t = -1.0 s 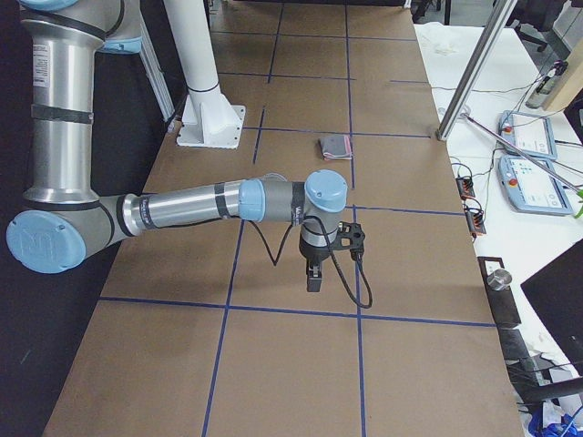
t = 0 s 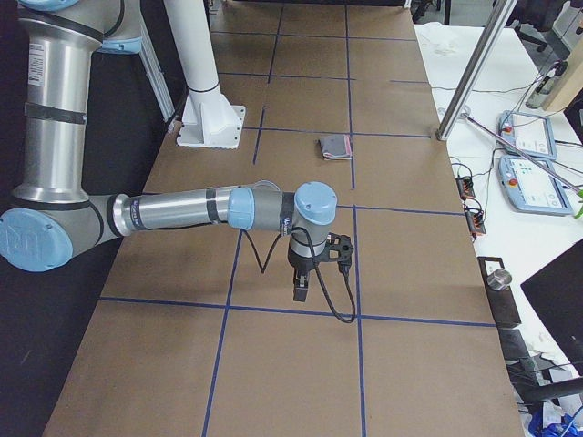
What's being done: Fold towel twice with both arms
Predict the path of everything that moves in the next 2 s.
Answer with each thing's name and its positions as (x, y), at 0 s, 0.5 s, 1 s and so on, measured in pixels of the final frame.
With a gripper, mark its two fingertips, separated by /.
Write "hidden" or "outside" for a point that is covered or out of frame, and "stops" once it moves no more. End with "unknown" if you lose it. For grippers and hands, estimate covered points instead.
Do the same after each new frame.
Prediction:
robot's right gripper: (299, 267)/(298, 297) (300, 266)/(299, 297) (300, 280)/(298, 311) (309, 292)/(306, 323) (311, 285)/(309, 316)

